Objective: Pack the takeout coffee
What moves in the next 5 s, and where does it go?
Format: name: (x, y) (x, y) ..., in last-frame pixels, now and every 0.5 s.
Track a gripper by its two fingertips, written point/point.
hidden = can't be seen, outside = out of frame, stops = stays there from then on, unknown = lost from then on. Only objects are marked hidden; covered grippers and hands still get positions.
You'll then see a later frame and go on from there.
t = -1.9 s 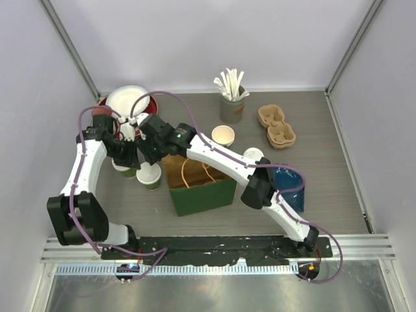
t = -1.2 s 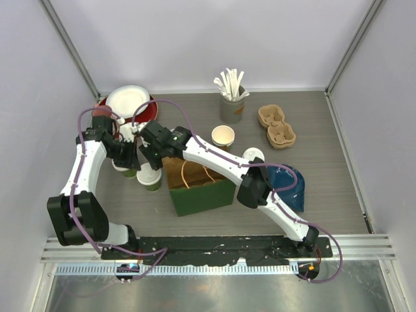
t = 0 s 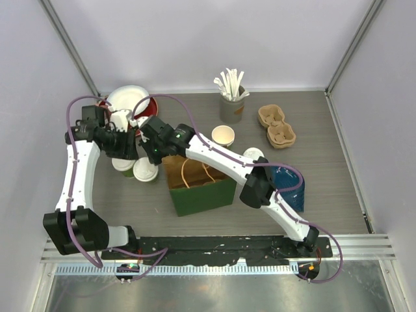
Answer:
green coffee cup with white lid: (146, 171) (146, 160) (155, 128) (181, 102) (199, 117) (218, 133) (217, 152) (208, 170) (208, 169) (209, 172) (209, 175)
robot's left gripper: (128, 156)/(138, 157) (121, 142)/(136, 145) (126, 136)/(140, 139) (151, 136)/(165, 143) (172, 143)/(183, 153) (179, 153)/(184, 158) (184, 156)/(184, 156) stops
robot's right gripper: (151, 163)/(152, 163) (153, 153)/(153, 153) (161, 122)/(161, 122) (195, 91)/(195, 91) (237, 93)/(237, 93) (235, 126)/(235, 126) (232, 145)/(232, 145) (216, 161)/(216, 161) (216, 159)/(216, 159) (218, 162)/(218, 162) (218, 168)/(218, 168)

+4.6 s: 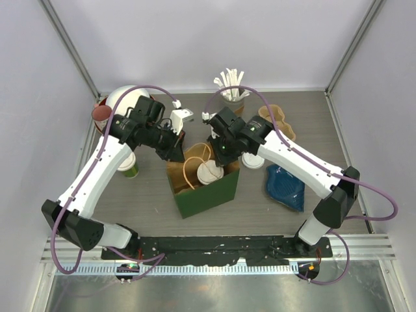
green coffee cup with white lid: (210, 174) (209, 175) (208, 176) (207, 177) (207, 177) (207, 177) (208, 176) (212, 180) hidden (218, 179) (217, 178)
robot's right gripper: (218, 165)/(218, 165) (217, 169)/(217, 169) (216, 171)/(216, 171) (217, 171)/(217, 171) (218, 170)/(218, 170) (217, 170)/(217, 170) (219, 170)/(219, 170) (215, 172)/(221, 168) (217, 173)/(227, 168) (211, 163)/(226, 156) (209, 153)/(223, 147)

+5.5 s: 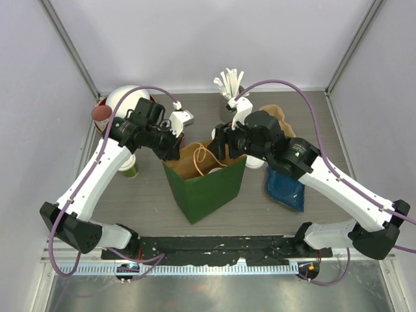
green paper coffee cup: (126, 164) (126, 164) (126, 164) (126, 164) (126, 164) (126, 164) (126, 164) (126, 164) (126, 164) (128, 163) (140, 164)
white plastic cup lid: (124, 160) (124, 160) (124, 160) (124, 160) (124, 160) (124, 160) (124, 160) (124, 160) (124, 160) (125, 159) (133, 159)
robot's left gripper: (179, 157)/(180, 157) (179, 157)/(180, 157) (177, 154)/(182, 160) (173, 145)/(186, 160) (167, 136)/(184, 154) (122, 138)/(133, 142) (121, 147)/(132, 145) (124, 151)/(134, 148) (129, 154)/(133, 153) (131, 154)/(133, 153) (137, 156)/(139, 157)
robot's right gripper: (209, 147)/(224, 140) (213, 141)/(228, 133) (214, 139)/(229, 131) (212, 140)/(227, 133) (211, 141)/(226, 133) (213, 145)/(228, 136) (217, 149)/(232, 140) stops

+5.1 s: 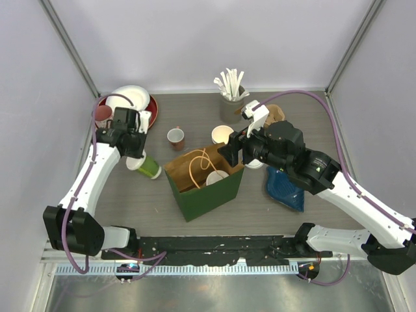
green paper coffee cup: (144, 164) (166, 170) (165, 170) (166, 170) (167, 170) (168, 171) (171, 172) (167, 171) (155, 168) (142, 164) (140, 161)
white plastic cup lid: (135, 159) (153, 168) (153, 170) (153, 170) (154, 170) (156, 170) (159, 171) (156, 169) (145, 164) (135, 158) hidden
robot's left gripper: (139, 155)/(140, 155) (145, 157)/(145, 157) (141, 155)/(147, 155) (149, 161)/(153, 160) (146, 162)/(151, 161) (150, 164)/(153, 163) (157, 165)/(157, 164) (154, 165)/(154, 165) (146, 163)/(146, 163) (138, 158)/(138, 158) (140, 155)/(140, 155)

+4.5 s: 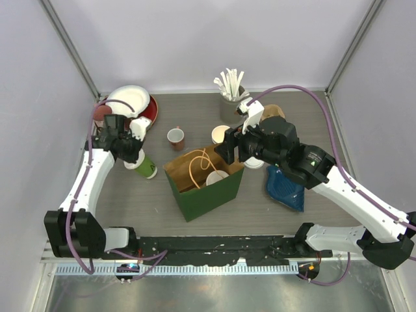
green paper coffee cup: (141, 164) (140, 162) (139, 159) (137, 152) (139, 161) (141, 165) (133, 146) (131, 150) (131, 149) (133, 144) (135, 142)
white plastic cup lid: (134, 158) hidden hidden hidden hidden (141, 157) (141, 146) (139, 150) (140, 149) (142, 144) (144, 141)
robot's left gripper: (138, 158)/(138, 158) (140, 155)/(140, 155) (142, 154)/(142, 154) (135, 145)/(135, 145) (130, 138)/(130, 138) (137, 138)/(138, 138) (118, 128)/(134, 140) (122, 120)/(134, 132) (119, 138)/(122, 155) (123, 127)/(123, 145) (130, 133)/(129, 151)
robot's right gripper: (216, 148)/(231, 139) (216, 148)/(231, 139) (219, 147)/(235, 138) (219, 148)/(234, 139) (214, 145)/(230, 136) (214, 139)/(231, 131) (213, 139)/(229, 131) (217, 143)/(233, 134) (215, 147)/(232, 136) (215, 147)/(232, 137) (214, 150)/(231, 140)

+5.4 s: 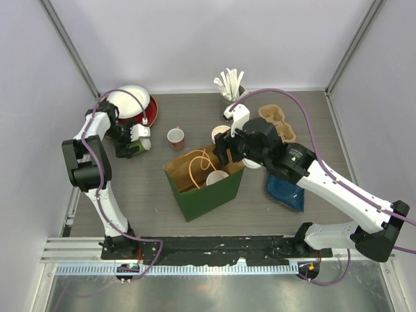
green paper coffee cup: (136, 145) (136, 144) (140, 140) (140, 133) (141, 128) (140, 114) (140, 114) (145, 114) (175, 97) (248, 74) (257, 91)
white plastic cup lid: (144, 142) (145, 140) (148, 137) (160, 136) stops
robot's left gripper: (130, 140)/(131, 157) (129, 141)/(132, 155) (132, 140)/(135, 154) (131, 128)/(137, 142) (135, 136)/(143, 148) (132, 108)/(140, 127) (133, 109)/(140, 133) (134, 109)/(141, 133) (131, 115)/(143, 141) (149, 131)/(157, 140) (158, 130)/(161, 143)
robot's right gripper: (214, 151)/(231, 140) (214, 151)/(231, 140) (214, 151)/(231, 140) (214, 146)/(231, 135) (215, 145)/(232, 134) (189, 108)/(206, 97) (155, 108)/(169, 101) (158, 108)/(158, 108) (190, 90)/(190, 90) (268, 74)/(268, 74) (273, 91)/(273, 91)

